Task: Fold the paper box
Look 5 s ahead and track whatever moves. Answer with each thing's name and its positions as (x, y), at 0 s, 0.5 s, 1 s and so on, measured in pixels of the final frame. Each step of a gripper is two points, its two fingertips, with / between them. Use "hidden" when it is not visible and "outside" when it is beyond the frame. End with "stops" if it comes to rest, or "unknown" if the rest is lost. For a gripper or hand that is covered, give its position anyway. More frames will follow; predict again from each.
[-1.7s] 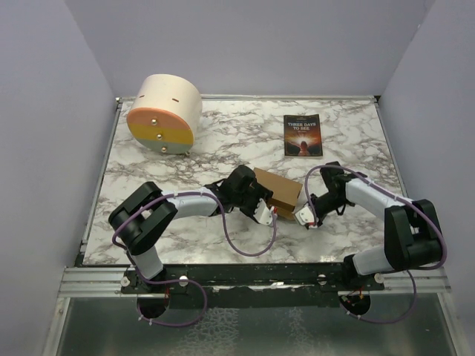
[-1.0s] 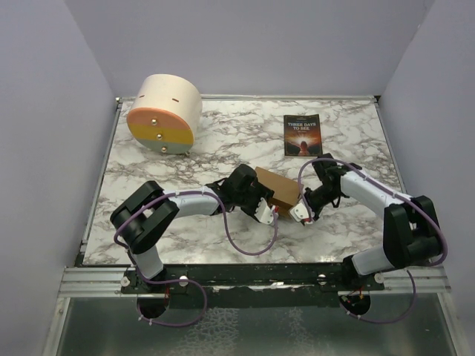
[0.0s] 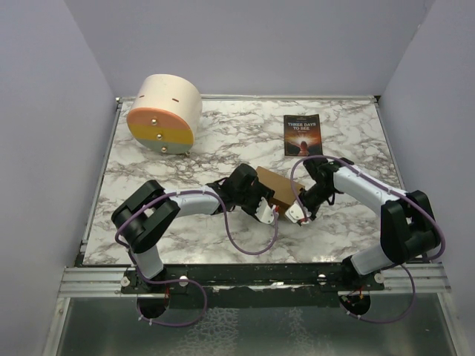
robot's right gripper: (294, 216)/(292, 214) (293, 217)/(289, 214) (298, 216)/(293, 211) (302, 223)/(296, 218) (298, 218)/(295, 216) (296, 215)/(294, 214) (292, 218)/(291, 217) (290, 219)/(289, 218) (289, 220)/(287, 219) stops

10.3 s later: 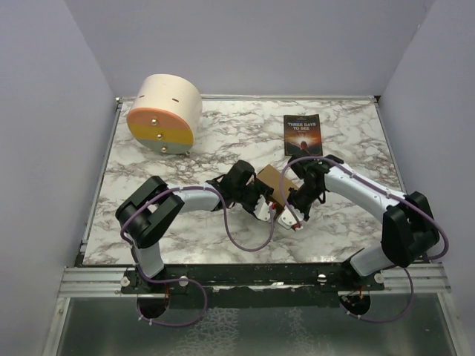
robot's left gripper: (271, 193)/(265, 207) (271, 192)/(265, 207) (272, 192)/(266, 206) (272, 192)/(266, 207) (272, 192)/(266, 206) (271, 193)/(266, 207) (272, 192)/(266, 205) (272, 191)/(267, 205) (272, 188)/(268, 208) (263, 183)/(262, 205) (235, 195)/(247, 197)
robot's right gripper: (287, 215)/(285, 213) (290, 225)/(285, 221) (287, 224)/(283, 221) (285, 225)/(281, 221) (285, 223)/(282, 221) (286, 221)/(284, 220) (291, 216)/(289, 215) (294, 212)/(292, 210) (296, 204)/(292, 197) (294, 202)/(292, 186) (280, 163)/(284, 156)

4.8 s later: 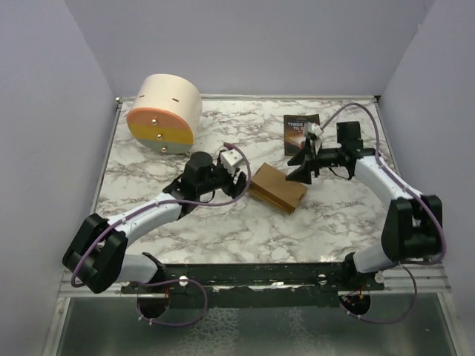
robot's left gripper: (242, 172)/(252, 185) (239, 200)/(253, 195) (246, 192)/(260, 181) (250, 189)/(261, 179) (250, 190)/(260, 183) (254, 187)/(258, 183) (247, 192)/(257, 183) (237, 200)/(252, 193) (253, 216)/(264, 227) (267, 217)/(274, 230) (277, 219)/(279, 223)
robot's right gripper: (286, 177)/(288, 164) (278, 160)/(283, 155) (273, 167)/(277, 164) (272, 171)/(276, 168) (271, 172)/(273, 170) (271, 173)/(273, 171) (269, 174)/(272, 171) (283, 165)/(285, 160) (298, 188)/(298, 174) (308, 193)/(304, 178) (310, 195)/(308, 188)

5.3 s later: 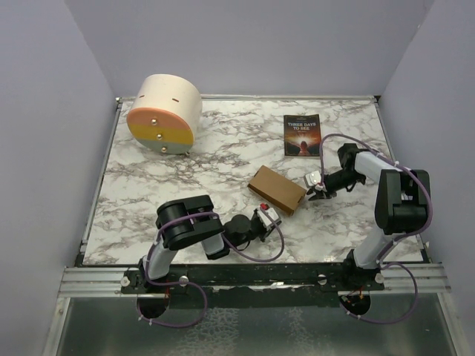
robot's left gripper: (280, 219)/(281, 221) (283, 218)/(284, 219) (285, 219)/(286, 220) (287, 219)/(287, 219) (286, 220)/(286, 220) (273, 228)/(275, 231) (266, 219)/(271, 218) (273, 215)/(282, 210) (282, 214)/(291, 207) stops
robot's right gripper: (309, 200)/(308, 195) (310, 199)/(309, 194) (309, 194)/(308, 189) (306, 199)/(305, 196) (305, 203)/(303, 200) (306, 197)/(304, 189) (296, 181)/(299, 176) (297, 186)/(300, 183) (297, 189)/(300, 186) stops

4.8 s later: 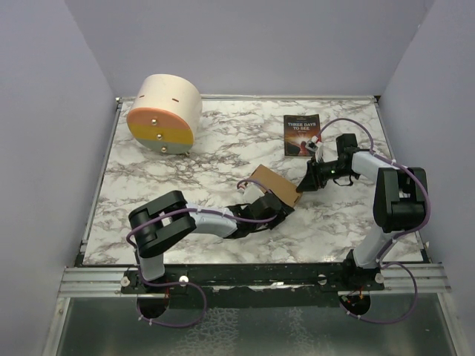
brown paper box: (274, 189) (272, 188) (270, 188) (270, 188) (269, 188) (269, 188) (268, 190) (266, 192) stops
robot's left gripper: (285, 216)/(292, 209) (282, 215)/(288, 209) (280, 213)/(283, 209) (279, 212)/(283, 209) (276, 211)/(281, 207) (276, 211)/(280, 208) (277, 211)/(280, 209) (273, 214)/(279, 209) (243, 209)/(264, 208) (222, 182)/(239, 177) (227, 186)/(240, 177)
robot's right gripper: (297, 190)/(299, 188) (297, 191)/(298, 189) (294, 193)/(296, 190) (293, 192)/(295, 190) (292, 193)/(294, 191) (292, 193)/(294, 191) (291, 193)/(292, 191) (290, 193)/(292, 190) (290, 186)/(293, 181) (276, 161)/(280, 156) (265, 173)/(268, 171)

